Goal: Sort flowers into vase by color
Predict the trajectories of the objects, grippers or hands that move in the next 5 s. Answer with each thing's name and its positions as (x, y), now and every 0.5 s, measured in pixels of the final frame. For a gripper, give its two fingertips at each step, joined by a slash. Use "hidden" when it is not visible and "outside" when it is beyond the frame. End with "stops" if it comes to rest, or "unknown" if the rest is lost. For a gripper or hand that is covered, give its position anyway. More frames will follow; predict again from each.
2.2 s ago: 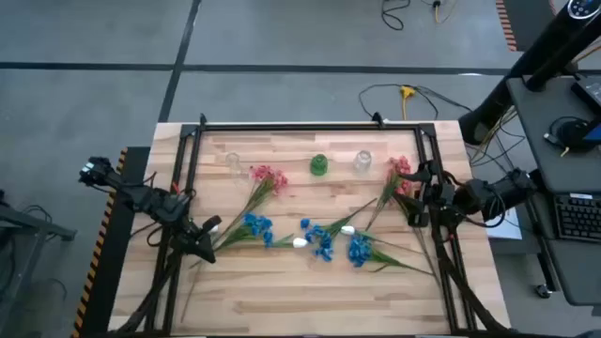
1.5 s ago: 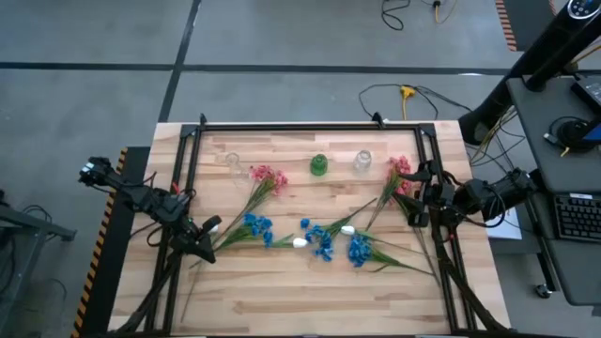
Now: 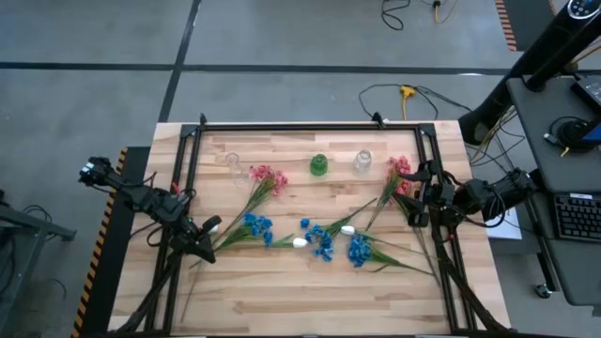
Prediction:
robot's left gripper: (213, 263)/(213, 263) (213, 263)/(213, 263) (213, 263)/(213, 263) (159, 277)/(159, 277) (221, 250)/(221, 250) (235, 244)/(235, 244) (249, 233)/(249, 233) (248, 238)/(248, 238) (246, 237)/(246, 237) (238, 236)/(242, 240) (236, 229)/(246, 241)
robot's right gripper: (392, 195)/(395, 178) (392, 195)/(395, 178) (392, 195)/(395, 178) (393, 194)/(392, 180) (390, 179)/(393, 167) (382, 175)/(388, 163) stops

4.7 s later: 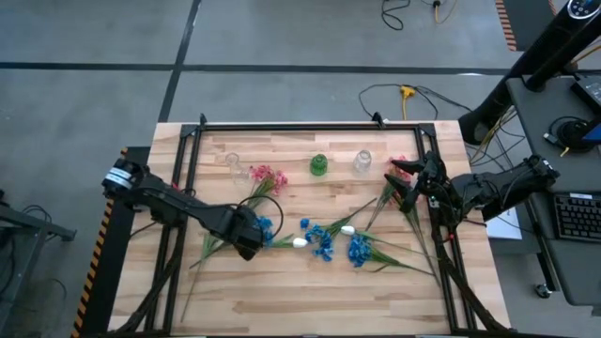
blue flower bunch: (243, 235) (244, 237) (244, 237) (244, 237) (244, 237) (245, 236) (247, 234) (257, 215) (255, 170) (233, 144) (210, 135)
robot's left gripper: (232, 229)/(241, 238) (237, 229)/(246, 241) (232, 230)/(241, 241) (233, 235)/(240, 247) (233, 233)/(240, 244) (235, 235)/(239, 241) (239, 237)/(239, 238) (255, 220)/(255, 220) (264, 168)/(264, 168) (245, 140)/(245, 140) (217, 133)/(217, 133)

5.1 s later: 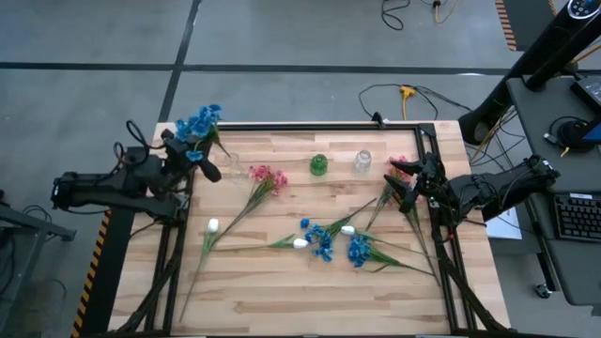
blue flower bunch: (206, 134) (207, 135) (212, 136) (218, 138) (219, 138) (219, 138) (221, 141) (232, 144) (237, 141) (234, 137) (233, 138)
robot's left gripper: (216, 134)/(216, 134) (217, 135)/(217, 135) (222, 136)/(222, 137) (225, 138)/(226, 138) (226, 139)/(227, 139) (223, 139)/(224, 139) (220, 138)/(228, 142) (221, 145)/(231, 151) (214, 153)/(224, 160) (225, 167)/(234, 176) (235, 208)/(242, 217)

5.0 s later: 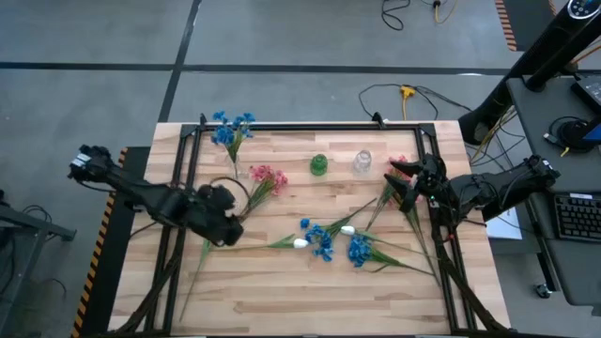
pink flower bunch: (258, 194) (258, 194) (258, 194) (257, 194) (256, 194) (255, 193) (279, 189) (303, 185) (322, 182) (335, 182) (338, 184)
robot's left gripper: (235, 208)/(242, 217) (237, 212)/(246, 220) (237, 209)/(246, 217) (241, 209)/(247, 214) (241, 210)/(246, 215) (244, 211)/(244, 211) (254, 211)/(254, 211) (283, 201)/(283, 201) (301, 203)/(301, 203) (315, 203)/(315, 203) (317, 204)/(317, 204)
robot's right gripper: (380, 178)/(386, 167) (379, 179)/(385, 168) (379, 179)/(385, 168) (379, 179)/(385, 168) (379, 181)/(384, 169) (379, 181)/(384, 169) (379, 181)/(384, 169) (373, 186)/(379, 174) (350, 200)/(354, 185) (337, 207)/(341, 191) (323, 207)/(328, 188)

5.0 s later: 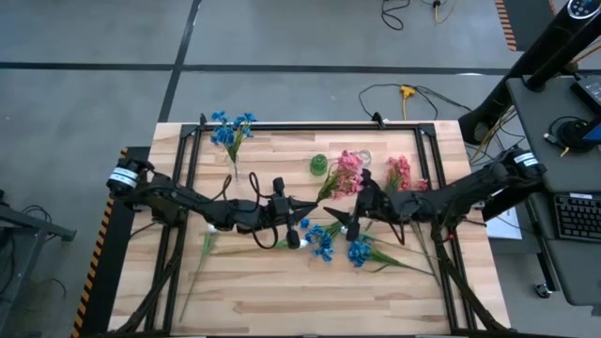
pink flower bunch: (338, 184) (335, 183) (335, 186) (339, 186) (340, 163) (333, 126) (325, 112) (326, 110) stops
robot's left gripper: (317, 204)/(317, 204) (317, 204)/(317, 204) (317, 203)/(317, 203) (314, 198)/(317, 209) (288, 185)/(294, 201) (271, 177)/(277, 191) stops
robot's right gripper: (323, 207)/(328, 188) (311, 211)/(314, 192) (312, 203)/(313, 197) (313, 198)/(313, 198) (321, 170)/(321, 170) (320, 127)/(321, 126) (313, 126)/(313, 125) (314, 123)/(315, 123) (316, 119)/(316, 119) stops

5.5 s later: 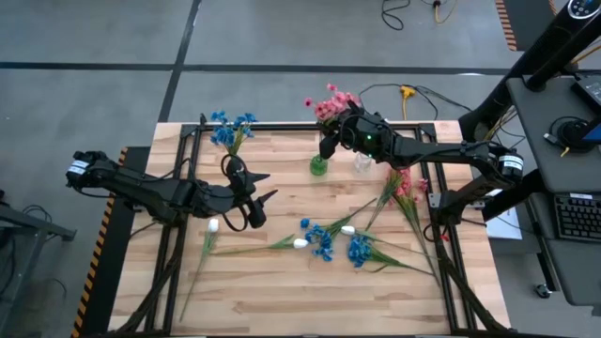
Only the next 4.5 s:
pink flower bunch: (331, 112) (334, 116) (340, 121) (347, 125) (350, 126) (347, 125) (337, 122) (335, 121) (337, 122) (339, 123)
robot's left gripper: (270, 176)/(277, 189) (270, 176)/(277, 189) (270, 176)/(277, 189) (270, 176)/(277, 189) (270, 176)/(277, 189) (270, 176)/(277, 189) (270, 176)/(277, 190) (270, 177)/(276, 190) (292, 180)/(299, 193) (314, 149)/(322, 161)
robot's right gripper: (317, 122)/(321, 118) (316, 124)/(323, 117) (325, 127)/(334, 118) (331, 130)/(343, 119) (340, 132)/(353, 119) (333, 136)/(347, 122) (326, 138)/(339, 123) (332, 135)/(346, 120) stops

